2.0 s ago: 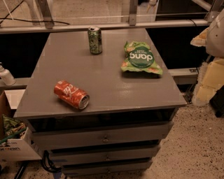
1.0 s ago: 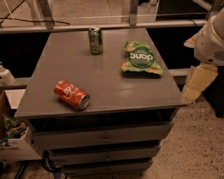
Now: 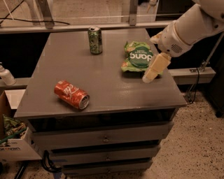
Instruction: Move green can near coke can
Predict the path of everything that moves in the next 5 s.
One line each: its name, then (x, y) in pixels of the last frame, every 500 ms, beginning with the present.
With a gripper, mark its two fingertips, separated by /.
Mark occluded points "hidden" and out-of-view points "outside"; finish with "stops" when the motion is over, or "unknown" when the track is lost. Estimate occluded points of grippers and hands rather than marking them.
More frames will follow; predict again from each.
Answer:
robot gripper: (145, 80)/(151, 40) (137, 74)/(143, 38) (128, 68)/(135, 35) (126, 68)/(132, 36) (115, 65)/(122, 35) (104, 61)/(112, 32) (96, 58)/(106, 28) (93, 55)/(105, 27) (87, 50)/(98, 29) (88, 43)/(93, 33) (88, 43)/(94, 34)

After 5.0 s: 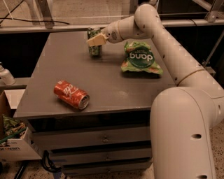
green soda can: (95, 42) (96, 45) (96, 50) (93, 55) (86, 60) (82, 65) (77, 71) (79, 72) (80, 73) stops
robot gripper: (88, 43)/(94, 34) (89, 47)/(95, 37) (89, 53)/(95, 40) (86, 58)/(93, 44) (80, 64)/(86, 50) (76, 70)/(82, 54) (71, 76)/(77, 59) (73, 77)/(79, 60) (75, 78)/(80, 61) (76, 78)/(80, 60) (77, 78)/(81, 60)

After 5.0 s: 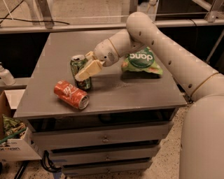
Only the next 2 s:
robot gripper: (77, 78)/(81, 60) (84, 81)/(79, 58) (91, 80)/(82, 56) (98, 78)/(90, 52) (109, 78)/(103, 45)

